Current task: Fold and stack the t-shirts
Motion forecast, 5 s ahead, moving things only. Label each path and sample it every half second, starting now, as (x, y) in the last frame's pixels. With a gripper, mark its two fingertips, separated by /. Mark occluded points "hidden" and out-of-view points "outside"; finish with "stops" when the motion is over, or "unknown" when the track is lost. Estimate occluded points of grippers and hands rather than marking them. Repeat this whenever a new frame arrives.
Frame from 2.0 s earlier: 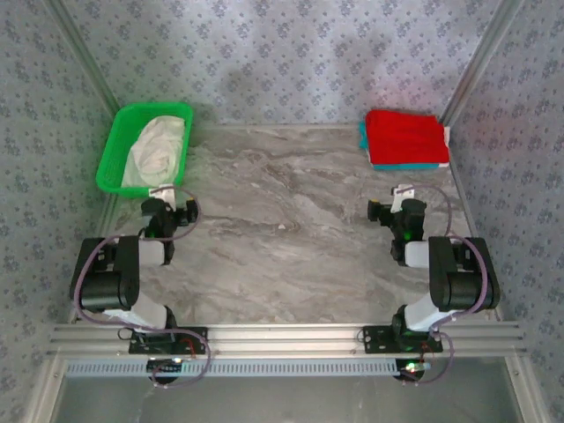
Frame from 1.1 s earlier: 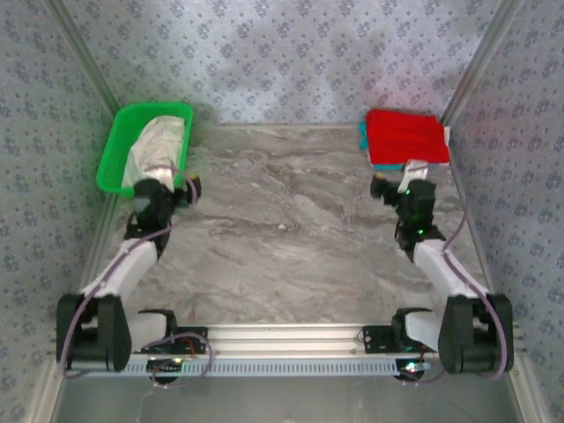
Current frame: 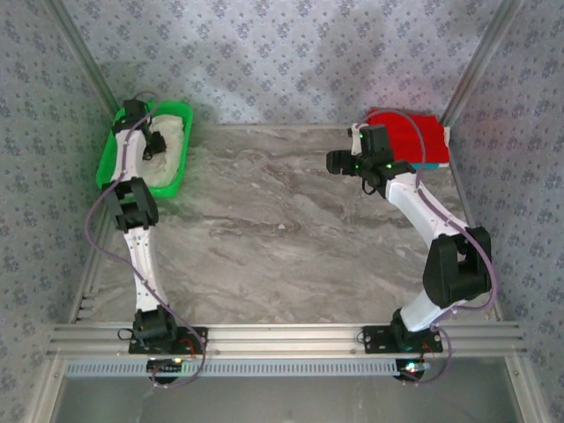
white printed t-shirt: (156, 152) (152, 136) (191, 110) (283, 186) (299, 210) (305, 220) (305, 220) (306, 216) (317, 211) (323, 211) (316, 240)
robot's left gripper: (152, 151)/(159, 149) (127, 79)/(127, 79) outside (216, 77)/(239, 76) (226, 199)/(248, 198) (225, 234)/(240, 232) (216, 236)/(232, 233) (233, 232)/(246, 231) (256, 222)/(256, 222) (212, 195)/(212, 195) (193, 229)/(215, 228)
robot's right gripper: (332, 159)/(357, 158) (325, 148)/(350, 147) (331, 144)/(355, 143) (373, 146)/(398, 154) (347, 190)/(369, 196) (271, 267)/(289, 249) (273, 266)/(276, 262) (310, 207)/(311, 207) (383, 193)/(384, 194) (433, 165)/(434, 166) (437, 183)/(440, 186)

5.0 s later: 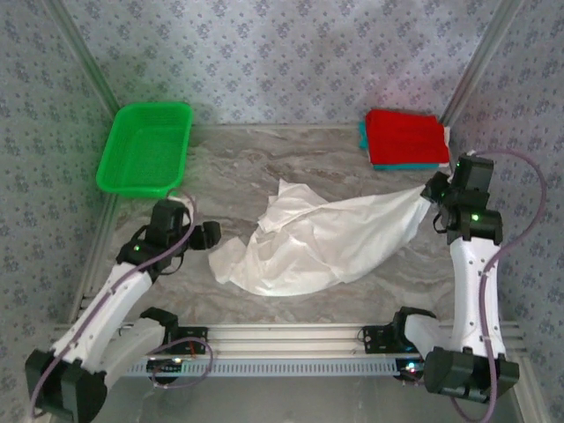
white printed t-shirt: (316, 240) (320, 243) (316, 243) (293, 236) (280, 235) (279, 235) (278, 235) (273, 220) (272, 217) (282, 224) (275, 219)
robot's left gripper: (193, 229)/(215, 228) (242, 195)/(264, 198) (276, 213)/(280, 213) (244, 188)/(244, 188) (218, 195)/(218, 194) (218, 191)/(218, 191) (215, 188)/(216, 188) (200, 171)/(200, 171) (163, 158)/(164, 158) (126, 168)/(127, 168) (179, 96)/(180, 96)
robot's right gripper: (437, 183)/(440, 185) (414, 190)/(429, 201) (410, 193)/(424, 206) (401, 195)/(415, 207) (379, 182)/(397, 193) (354, 164)/(372, 170) (359, 168)/(366, 170) (371, 147)/(372, 147) (405, 160)/(406, 161) (433, 181)/(434, 181) (398, 135)/(399, 135)

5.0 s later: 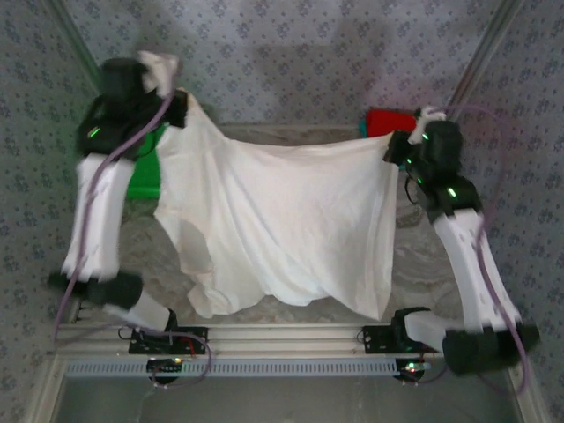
white printed t-shirt: (275, 219) (280, 208) (280, 208) (280, 208) (280, 208) (280, 208) (285, 211) (289, 214) stops
robot's left gripper: (182, 96)/(182, 96) (212, 110)/(237, 119) (192, 123)/(225, 127) (197, 229)/(222, 224) (198, 225)/(224, 221) (195, 230)/(221, 225) (185, 232)/(211, 226) (184, 238)/(211, 231) (205, 257)/(231, 251) (216, 270)/(231, 265) (216, 266)/(238, 258)
robot's right gripper: (397, 135)/(398, 135) (355, 104)/(372, 110) (355, 158)/(375, 164) (357, 214)/(370, 220) (357, 203)/(366, 209) (358, 205)/(358, 205) (378, 189)/(379, 190) (387, 198)/(397, 206) (367, 239)/(385, 254) (365, 253)/(372, 258) (372, 255)/(386, 267)

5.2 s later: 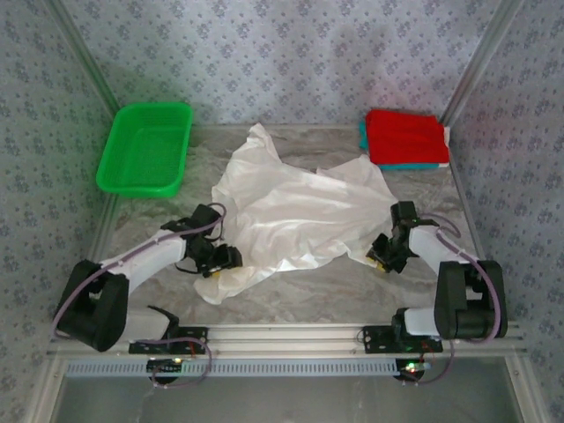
white printed t-shirt: (290, 214) (290, 197) (291, 186) (293, 187) (293, 187) (295, 186) (297, 183) (298, 178) (296, 170) (295, 163) (294, 179)
robot's left gripper: (224, 272)/(239, 266) (216, 220)/(216, 220) (212, 171)/(227, 164) (216, 229)/(238, 226) (219, 237)/(237, 238) (219, 232)/(232, 233) (220, 205)/(220, 205) (218, 155)/(218, 155) (212, 76)/(212, 76) (206, 135)/(206, 135) (202, 264)/(210, 255)
robot's right gripper: (371, 260)/(377, 265) (389, 222)/(389, 222) (390, 180)/(391, 180) (387, 182)/(387, 183) (381, 182)/(381, 183) (378, 182)/(379, 183) (385, 175)/(385, 176) (391, 136)/(392, 136) (389, 90)/(389, 91) (392, 126)/(393, 126) (395, 215)/(402, 220)

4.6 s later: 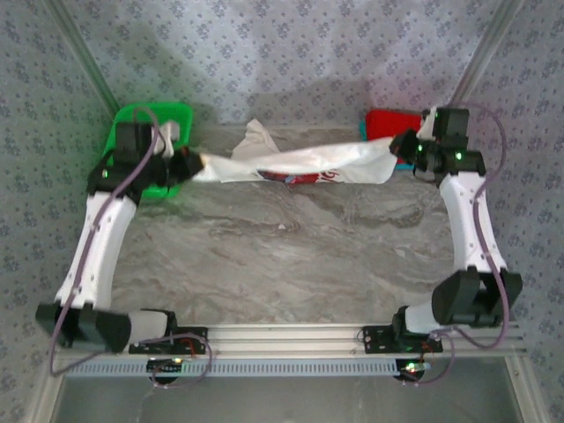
white printed t-shirt: (294, 161) (294, 183) (294, 205) (294, 219) (284, 217) (271, 214) (271, 214) (280, 207) (288, 201) (289, 198) (280, 191)
robot's left gripper: (203, 164)/(203, 164) (198, 263)/(207, 252) (217, 241)/(227, 233) (243, 181)/(243, 180) (221, 184)/(221, 184) (214, 182)/(214, 182) (220, 181)/(220, 181) (220, 180)/(220, 180) (222, 170)/(222, 170) (246, 154)/(246, 154) (241, 173)/(241, 173)
robot's right gripper: (393, 144)/(394, 145) (396, 216)/(405, 222) (392, 199)/(396, 201) (359, 179)/(360, 179) (354, 170)/(354, 170) (339, 145)/(343, 147) (331, 153)/(340, 154) (348, 145)/(349, 145) (364, 127)/(376, 130) (352, 146)/(353, 146) (340, 163)/(341, 163)

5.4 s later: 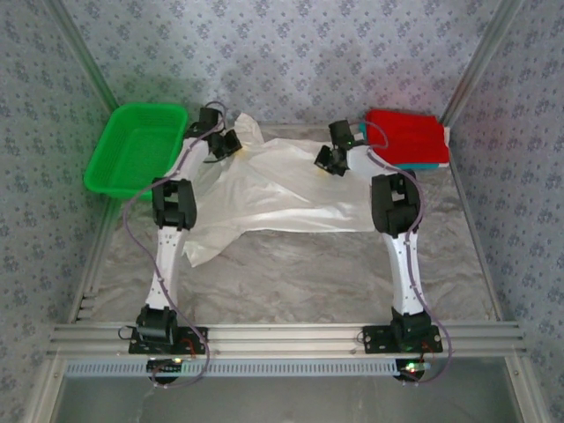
robot's left gripper: (239, 148)/(239, 148) (225, 131)/(236, 126) (189, 250)/(205, 244) (194, 277)/(211, 269) (200, 258)/(205, 256) (210, 223)/(211, 222) (192, 267)/(206, 258) (203, 254)/(203, 254) (211, 196)/(211, 196) (206, 188)/(223, 182) (211, 182)/(227, 177)
robot's right gripper: (323, 165)/(323, 165) (322, 146)/(328, 149) (348, 212)/(363, 215) (346, 218)/(362, 221) (348, 217)/(363, 220) (356, 216)/(371, 220) (332, 217)/(356, 217) (296, 235)/(316, 220) (298, 232)/(319, 217) (300, 229)/(322, 214) (302, 221)/(325, 208)

